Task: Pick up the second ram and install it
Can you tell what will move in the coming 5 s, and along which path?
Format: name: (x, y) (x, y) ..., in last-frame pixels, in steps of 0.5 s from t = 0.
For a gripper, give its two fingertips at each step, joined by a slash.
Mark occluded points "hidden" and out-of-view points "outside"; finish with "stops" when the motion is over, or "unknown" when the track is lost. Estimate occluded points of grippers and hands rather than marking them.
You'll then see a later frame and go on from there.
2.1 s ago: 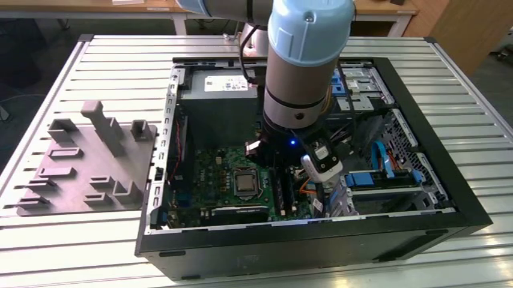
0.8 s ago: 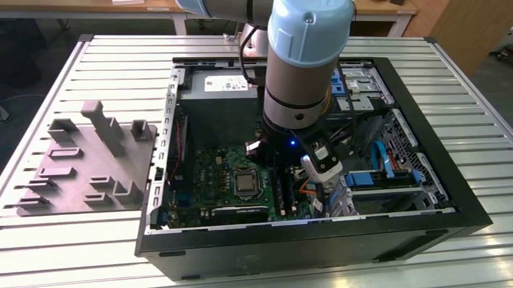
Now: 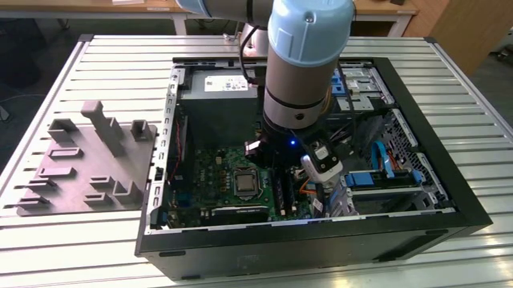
gripper: (284, 178)/(279, 178) (284, 175)/(279, 176) (285, 172)/(280, 172) (286, 167)/(281, 168) (286, 166)/(281, 166) (286, 166)/(281, 166) (286, 166)/(281, 166) (284, 166)/(283, 166) (284, 166)/(284, 166) (284, 165)/(283, 165) (283, 162)/(283, 162)

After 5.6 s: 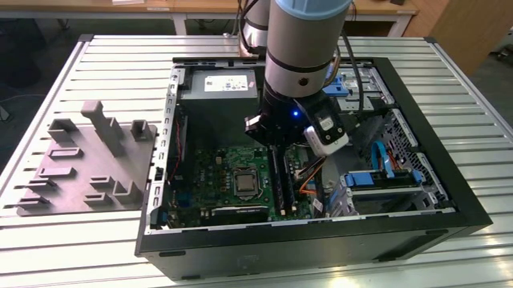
gripper: (282, 158)/(282, 158) (281, 155)/(281, 155) (281, 152)/(281, 152) (280, 150)/(280, 150) stops

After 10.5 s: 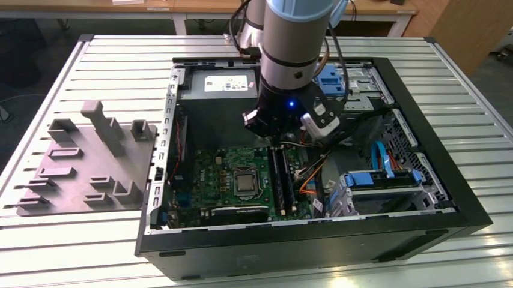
gripper: (277, 147)/(277, 147) (277, 148)/(276, 148) (277, 152)/(277, 152) (278, 158)/(278, 158) (279, 165)/(279, 165) (280, 169)/(280, 169) (281, 172)/(280, 172) (281, 175)/(281, 175) (282, 180)/(282, 180) (283, 184)/(283, 184) (283, 185)/(283, 185)

